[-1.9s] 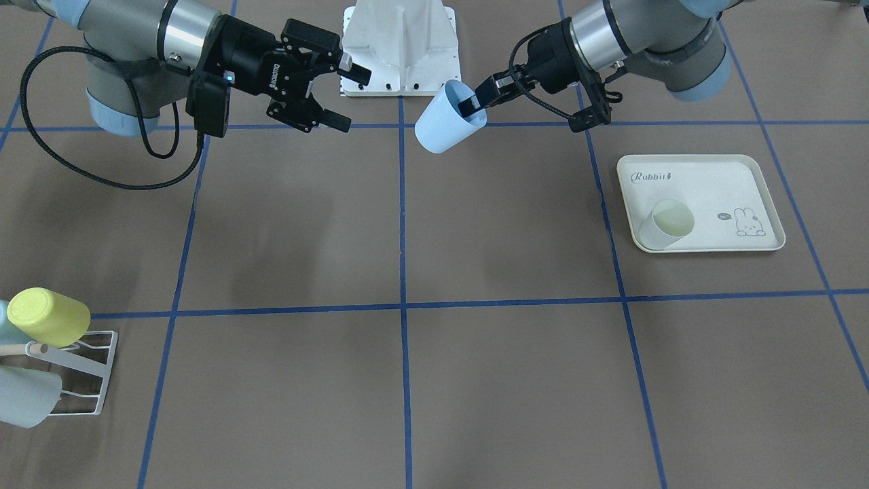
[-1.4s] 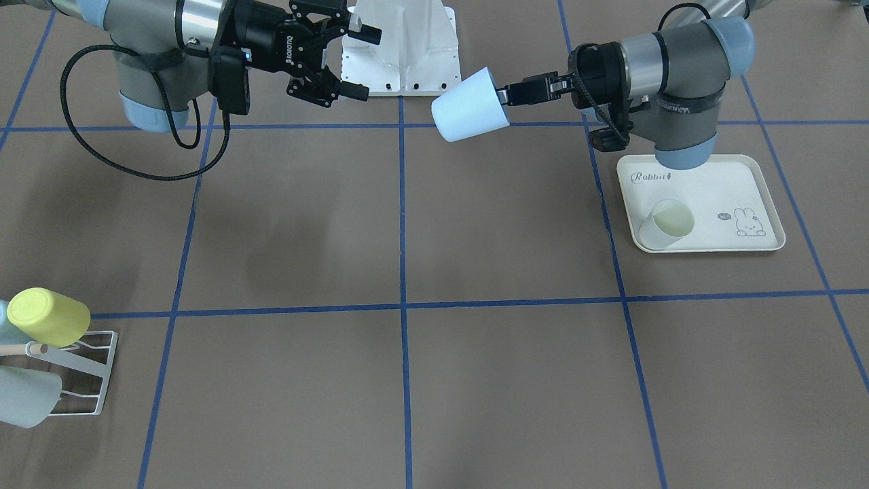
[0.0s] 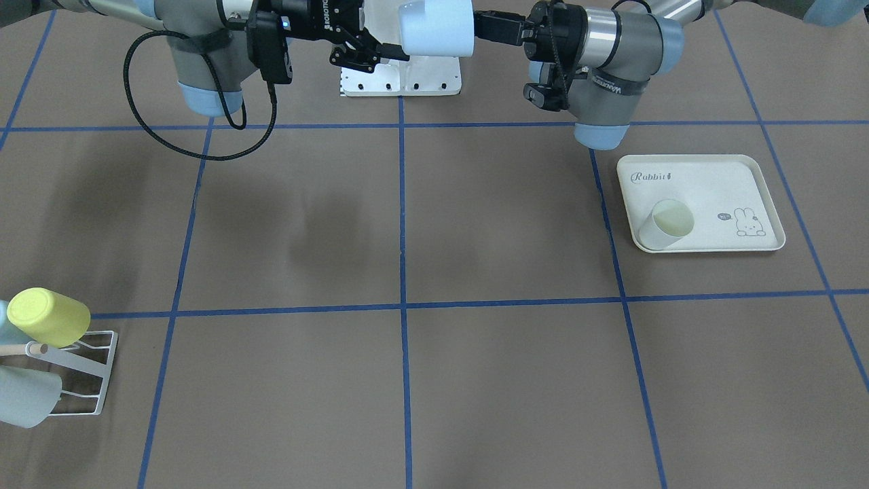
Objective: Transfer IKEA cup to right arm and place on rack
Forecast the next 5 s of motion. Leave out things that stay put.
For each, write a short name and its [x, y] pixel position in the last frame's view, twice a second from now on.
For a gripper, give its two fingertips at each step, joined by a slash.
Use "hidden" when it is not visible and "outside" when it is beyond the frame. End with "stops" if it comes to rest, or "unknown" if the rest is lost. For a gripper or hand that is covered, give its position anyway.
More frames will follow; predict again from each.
light blue cup: [437, 27] [433, 22] [430, 17] [394, 66] [327, 167] [220, 275] [54, 379] hidden hidden hidden hidden
robot's left gripper: [440, 19]/[440, 19] [430, 7]/[430, 7] [428, 8]/[429, 8] [437, 13]/[451, 17] [483, 82]/[504, 73] [554, 175]/[569, 167] [628, 230]/[618, 227] [710, 263]/[683, 262] [749, 266]/[717, 264] stops
robot's right gripper: outside/[411, 54] outside/[416, 50] outside/[420, 42] outside/[416, 43] [355, 112]/[347, 151] [228, 271]/[202, 295] [6, 387]/outside outside outside outside outside

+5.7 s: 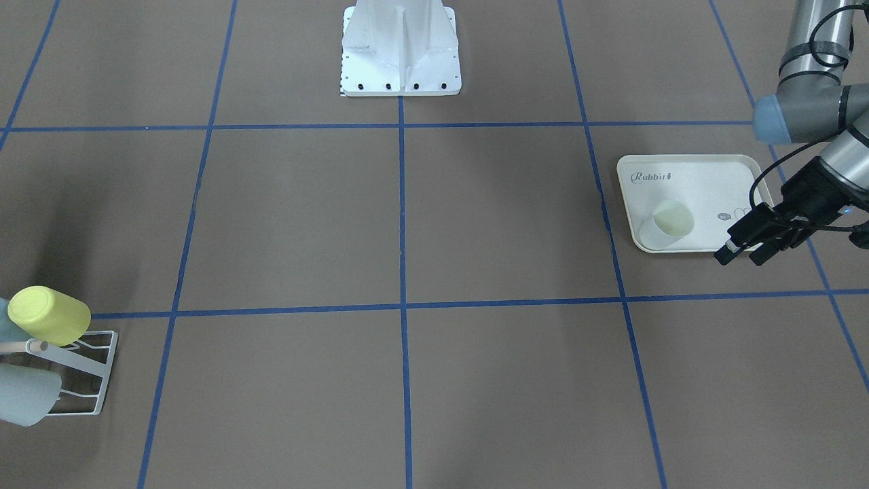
cream white cup: [667, 224] [667, 224] [667, 224] [667, 224] [667, 224] [667, 224] [667, 224] [652, 216] [619, 197] [535, 149] [469, 105]
robot's left gripper: [751, 262]/[718, 261] [752, 259]/[720, 258] [755, 259]/[723, 261] [744, 255]/[706, 259] [745, 232]/[701, 237] [713, 224]/[670, 227] [694, 223]/[669, 224] [680, 215]/[679, 215] [634, 200]/[632, 200] [536, 152]/[535, 152] [473, 98]/[472, 98]
robot's right gripper: outside outside outside outside outside outside outside outside [99, 300]/[42, 310] [239, 213]/[197, 227] [325, 114]/[303, 152]

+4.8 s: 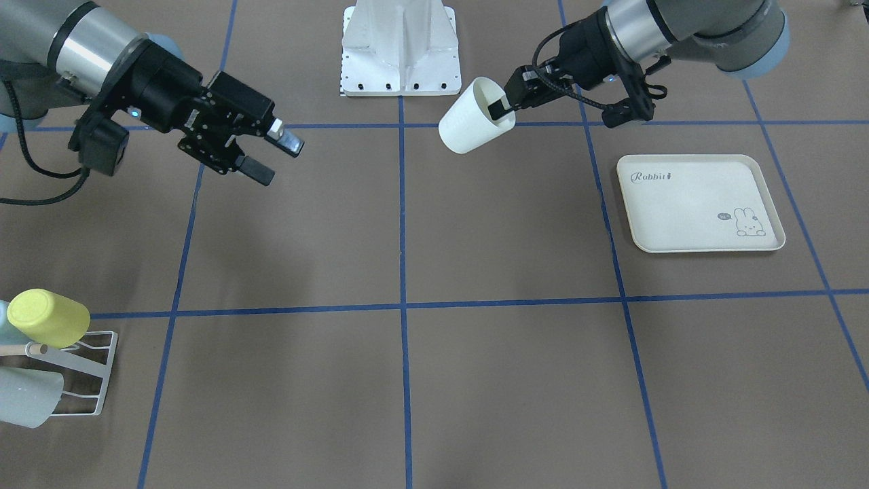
cream white cup: [477, 115] [453, 82] [429, 49] [414, 24] [408, 12] [403, 6] [383, 35] [344, 104] [265, 191] [96, 308] hidden
robot's left gripper: [492, 114]/[491, 114] [437, 59]/[437, 59] [424, 32]/[424, 31] [423, 27]/[423, 27] [416, 6]/[416, 6] outside [410, 0]/outside [452, 37]/[461, 20] [538, 163]/[537, 147] [719, 268]/[697, 259] outside/[850, 301]
robot's right gripper: [302, 149]/[275, 178] [352, 54]/[344, 106] [365, 8]/[367, 68] outside/[383, 44] outside/[389, 38] outside/[391, 36] outside/[394, 32] [364, 17]/[370, 63] [269, 185]/[255, 218] [62, 311]/[19, 330] outside

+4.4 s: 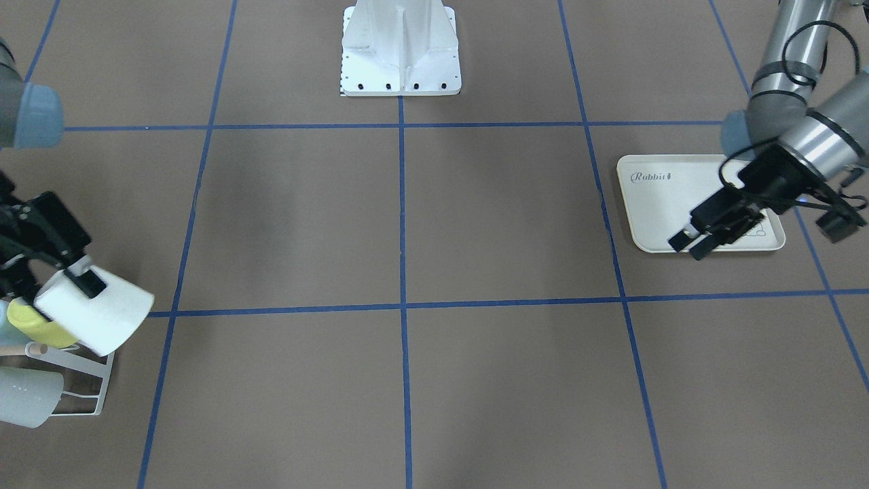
robot's left gripper: [689, 257]/[671, 248] outside/[834, 299] outside outside outside/[868, 269] outside/[867, 269] outside/[866, 269] outside/[862, 265] outside outside outside
robot's right gripper: [94, 296]/[57, 317] outside outside outside outside outside outside outside outside outside outside

